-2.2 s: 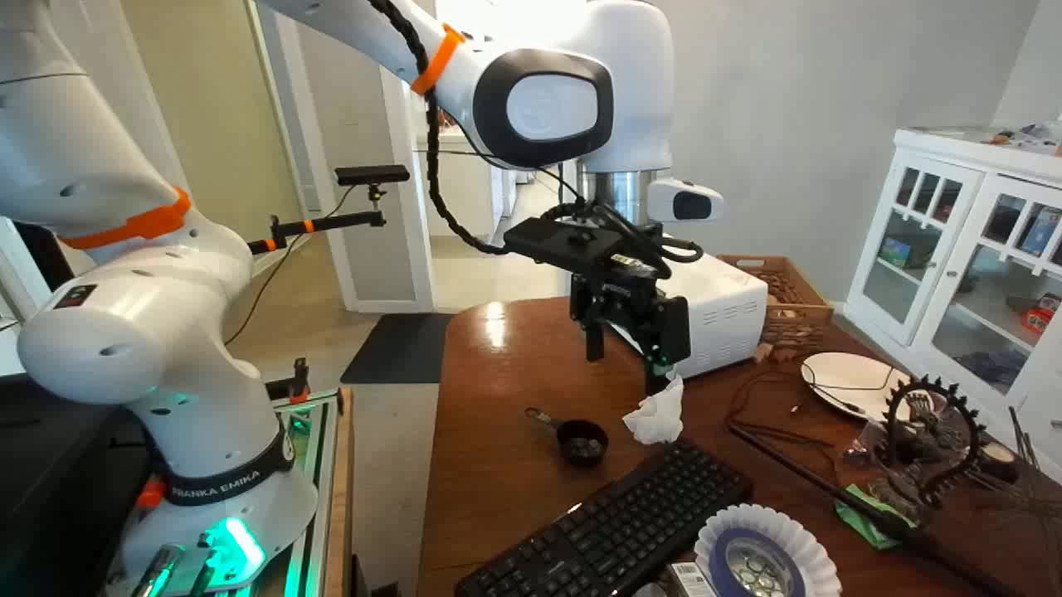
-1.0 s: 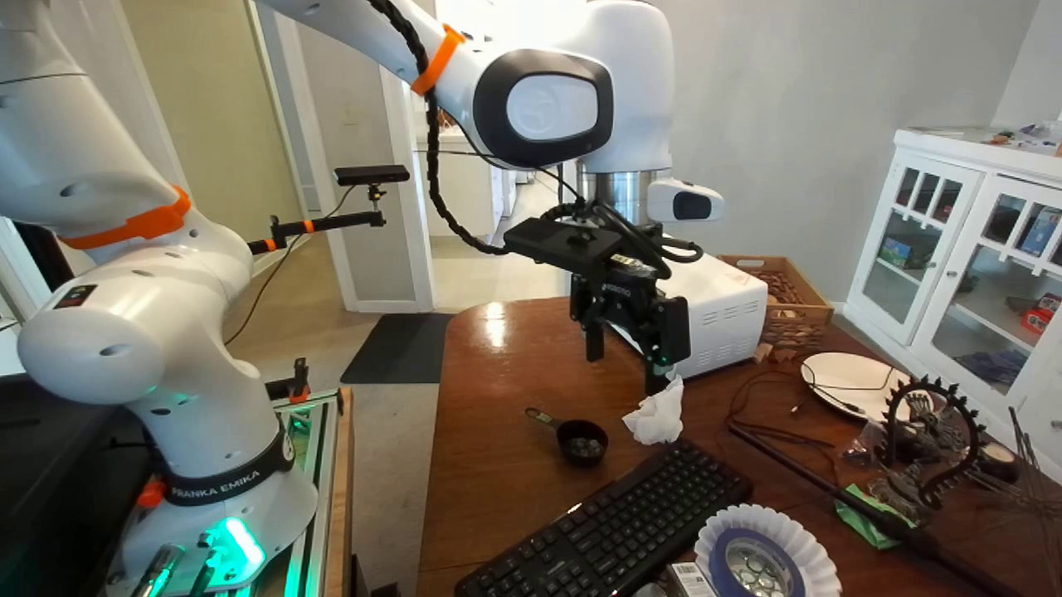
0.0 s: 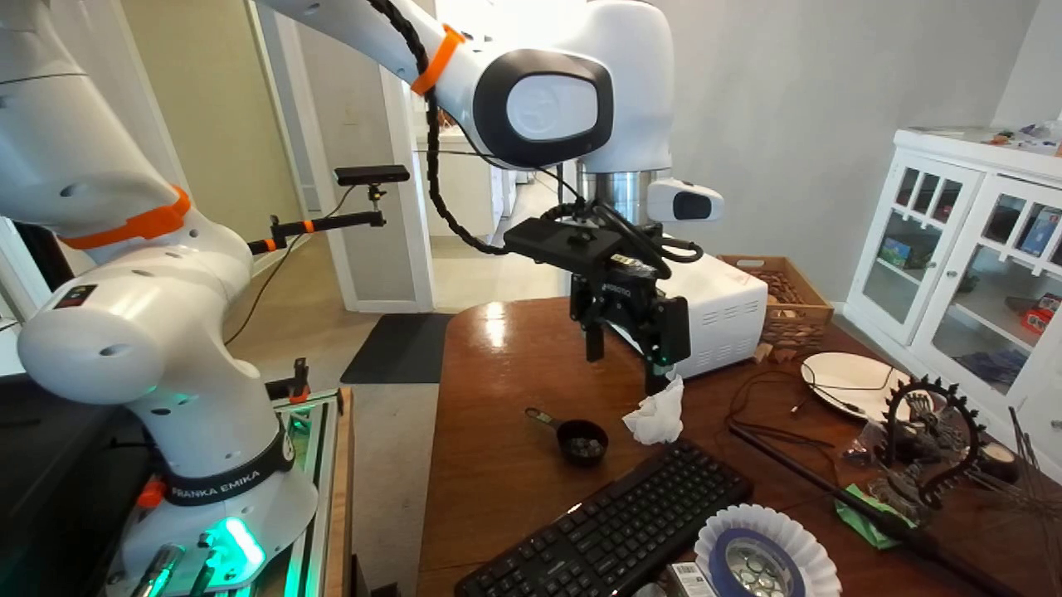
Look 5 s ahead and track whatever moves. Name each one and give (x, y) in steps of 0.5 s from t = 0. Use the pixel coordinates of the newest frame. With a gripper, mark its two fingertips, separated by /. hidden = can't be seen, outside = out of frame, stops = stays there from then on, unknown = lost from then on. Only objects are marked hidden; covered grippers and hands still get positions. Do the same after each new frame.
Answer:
gripper: (653, 392)/(597, 362) (653, 392)/(597, 362) (653, 392)/(597, 362) (653, 392)/(597, 362) (653, 392)/(597, 362) (653, 392)/(597, 362) (653, 392)/(597, 362) (668, 393)/(606, 366) (713, 396)/(626, 384) (680, 387)/(605, 387) (644, 365)/(588, 364)

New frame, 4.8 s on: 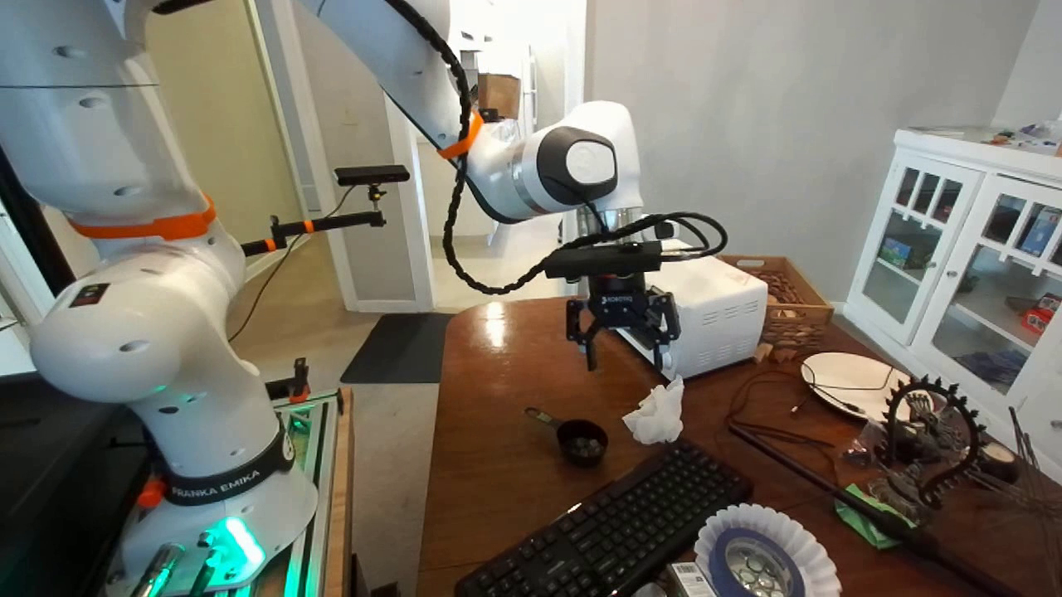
gripper: (658, 371)/(597, 371) (645, 366)/(590, 365) (654, 351)/(598, 355) (638, 298)/(592, 312) (650, 273)/(615, 292) (635, 258)/(610, 280) (644, 232)/(615, 259) (634, 268)/(602, 289) (623, 273)/(594, 294) stops

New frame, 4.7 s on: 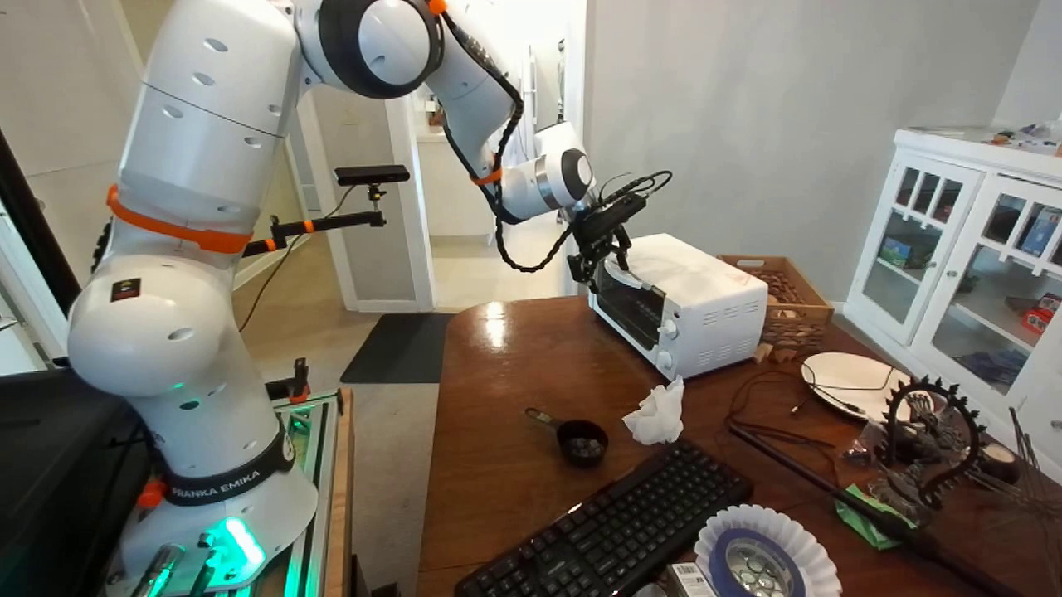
toaster oven glass door: (627, 308) (627, 308) (627, 308) (627, 308) (626, 309) (620, 312) (599, 328) (590, 339) stops
gripper: (624, 271)/(597, 292) (624, 270)/(599, 291) (627, 271)/(601, 292) (626, 270)/(601, 292) (624, 273)/(601, 293) (598, 278)/(574, 295) (551, 300)/(526, 314) (544, 309)/(523, 324) (588, 292)/(570, 309) (592, 312)/(573, 324) (580, 330)/(566, 333)

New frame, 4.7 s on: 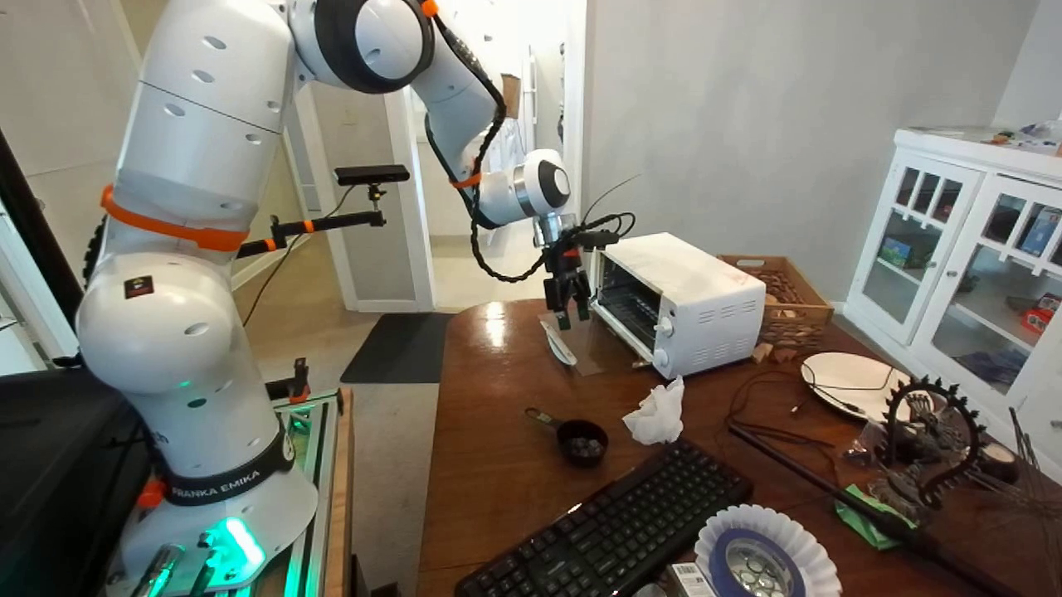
gripper: (585, 320)/(568, 329) (578, 335)/(566, 335) (567, 346)/(554, 345) (562, 366)/(545, 367) (555, 385)/(533, 382) (556, 403)/(530, 397) (558, 405)/(530, 392) (569, 403)/(541, 391) (585, 405)/(560, 394) (578, 409)/(557, 394) (578, 415)/(558, 400)

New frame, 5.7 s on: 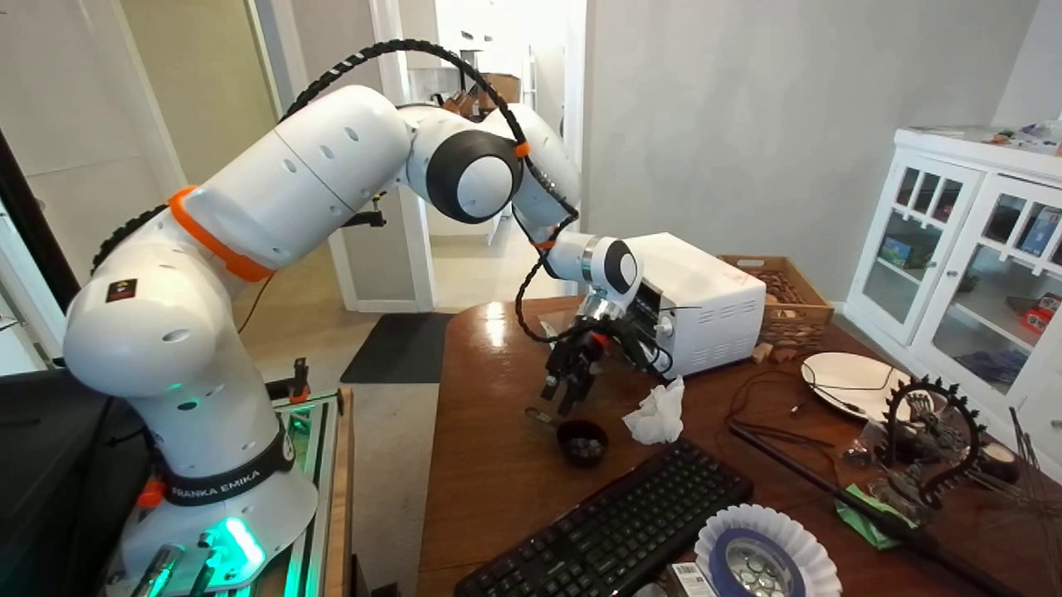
gripper: (563, 415)/(548, 400) (558, 420)/(543, 404) (553, 428)/(538, 411) (547, 433)/(537, 422) (542, 431)/(537, 426) (544, 432)/(530, 411) (541, 433)/(528, 408) (546, 436)/(532, 409) (543, 436)/(531, 411) (547, 436)/(533, 403) (548, 424)/(537, 393)

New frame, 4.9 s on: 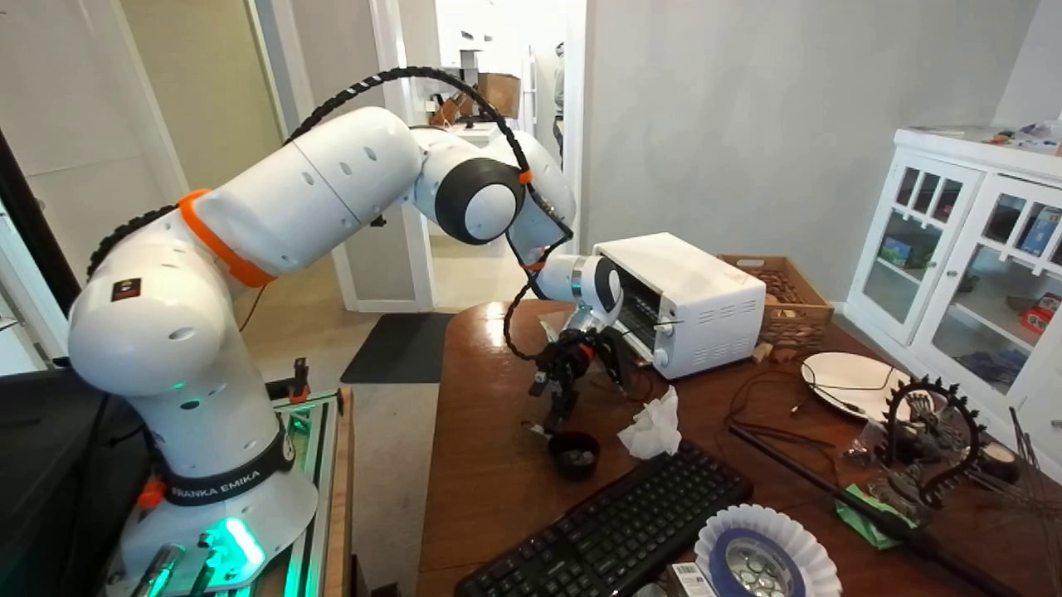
gripper: (549, 428)/(536, 397) (552, 422)/(542, 391) (550, 416)/(540, 386) (552, 404)/(541, 376) (572, 417)/(557, 394) (569, 423)/(553, 400) (561, 426)/(546, 405) (552, 428)/(545, 418) (547, 424)/(546, 423) (550, 428)/(538, 412) (547, 429)/(531, 403)

